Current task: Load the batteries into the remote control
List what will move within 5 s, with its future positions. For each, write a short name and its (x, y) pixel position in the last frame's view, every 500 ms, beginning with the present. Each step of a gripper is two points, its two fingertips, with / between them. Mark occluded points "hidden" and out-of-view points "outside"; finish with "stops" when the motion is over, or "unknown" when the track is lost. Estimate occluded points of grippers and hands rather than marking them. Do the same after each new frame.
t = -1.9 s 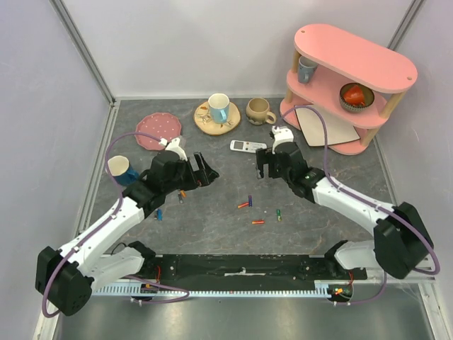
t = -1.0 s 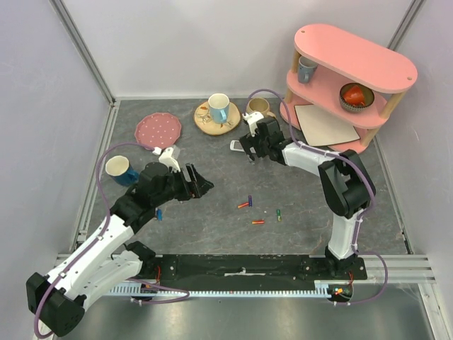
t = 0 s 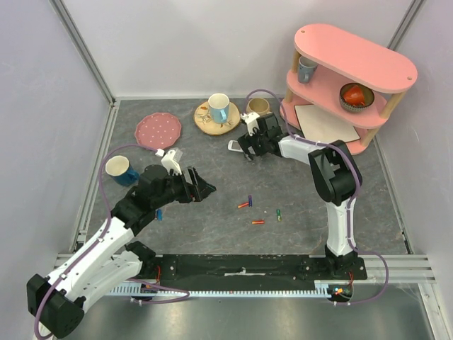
white remote control: (246, 148) (236, 151) (236, 152) (235, 152) (234, 155) (234, 168) (232, 177) (231, 181) stops
robot's left gripper: (199, 188)/(214, 188) (199, 188)/(214, 187) (199, 190)/(214, 189) (198, 190)/(213, 189) (198, 190)/(213, 189) (197, 189)/(211, 187) (187, 189)/(201, 183) (184, 192)/(200, 183) (184, 195)/(202, 186) (204, 182)/(223, 176) (219, 177)/(240, 173)
robot's right gripper: (246, 156)/(261, 145) (243, 165)/(256, 155) (242, 168)/(257, 156) (238, 160)/(251, 149) (240, 163)/(248, 157) (243, 177)/(253, 174) (227, 186)/(238, 186) (226, 189)/(240, 191) (226, 183)/(248, 185) (259, 184)/(282, 180) (258, 184)/(281, 178)

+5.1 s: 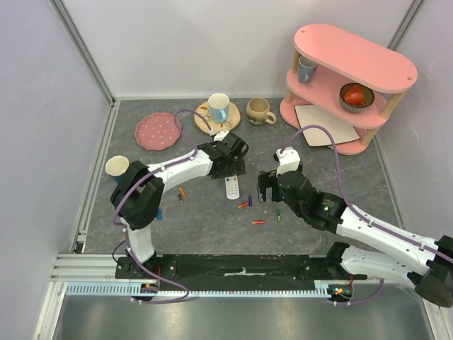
white remote control: (231, 182) (231, 182) (229, 182) (226, 172) (218, 179) (211, 179) (214, 181) stops
robot's left gripper: (219, 176)/(240, 173) (220, 181)/(237, 179) (224, 180)/(235, 179) (221, 169)/(232, 168) (216, 171)/(224, 171) (210, 171)/(211, 173) (218, 174)/(216, 176) (218, 173)/(216, 175) (217, 171)/(216, 174) stops
robot's right gripper: (258, 185)/(280, 178) (258, 186)/(281, 180) (259, 188)/(282, 182) (258, 183)/(281, 178) (245, 181)/(264, 174) (238, 188)/(251, 179) (226, 196)/(233, 185) (219, 198)/(225, 189) (213, 200)/(218, 192) (212, 200)/(214, 194) (213, 203)/(216, 197)

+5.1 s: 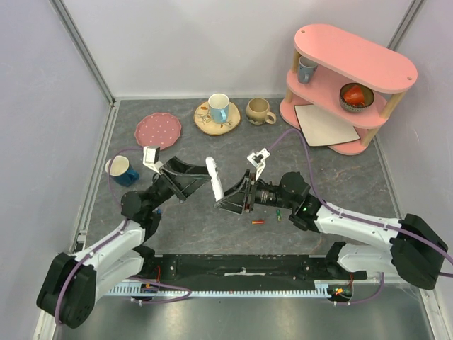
white remote control: (215, 181) (223, 172) (233, 172) (231, 172) (231, 172) (231, 172) (227, 175) (223, 179) (216, 184) (212, 181) (210, 179)
robot's left gripper: (213, 168)/(210, 175) (204, 154)/(211, 155) (218, 167)/(229, 166) (221, 163)/(233, 162) (228, 162)/(237, 161) (232, 161)/(237, 161) (234, 161)/(238, 161) (229, 164)/(232, 164) (216, 174)/(218, 174) (208, 168)/(211, 168) (208, 168)/(211, 168)
robot's right gripper: (215, 204)/(217, 199) (228, 188)/(236, 181) (237, 188)/(247, 181) (236, 190)/(245, 182) (235, 190)/(245, 182) (235, 190)/(245, 183) (235, 190)/(245, 183) (234, 191)/(252, 177) (238, 197)/(254, 192) (228, 195)/(237, 195) (224, 193)/(229, 194)

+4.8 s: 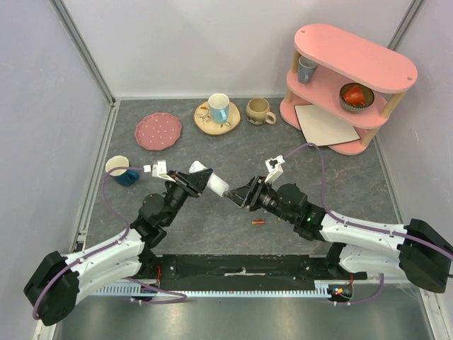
robot's right gripper: (224, 193)/(230, 193) (223, 191)/(228, 192) (223, 190)/(227, 191) (223, 187)/(226, 188) (222, 188)/(225, 188) (223, 187)/(224, 188) (223, 187)/(224, 188) (222, 185)/(224, 186) (220, 185)/(225, 187) stops

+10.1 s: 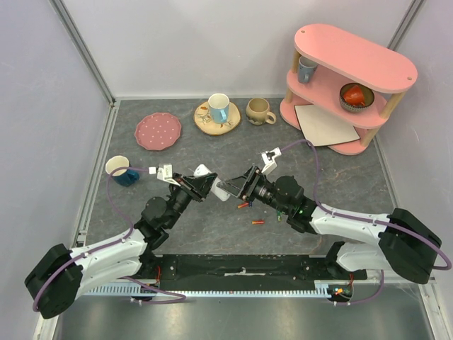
robot's right gripper: (218, 184)/(223, 186) (223, 184)/(228, 185) (232, 188)/(239, 188) (231, 191)/(239, 191) (227, 188)/(234, 189) (222, 186)/(232, 187) (220, 186)/(230, 189) stops

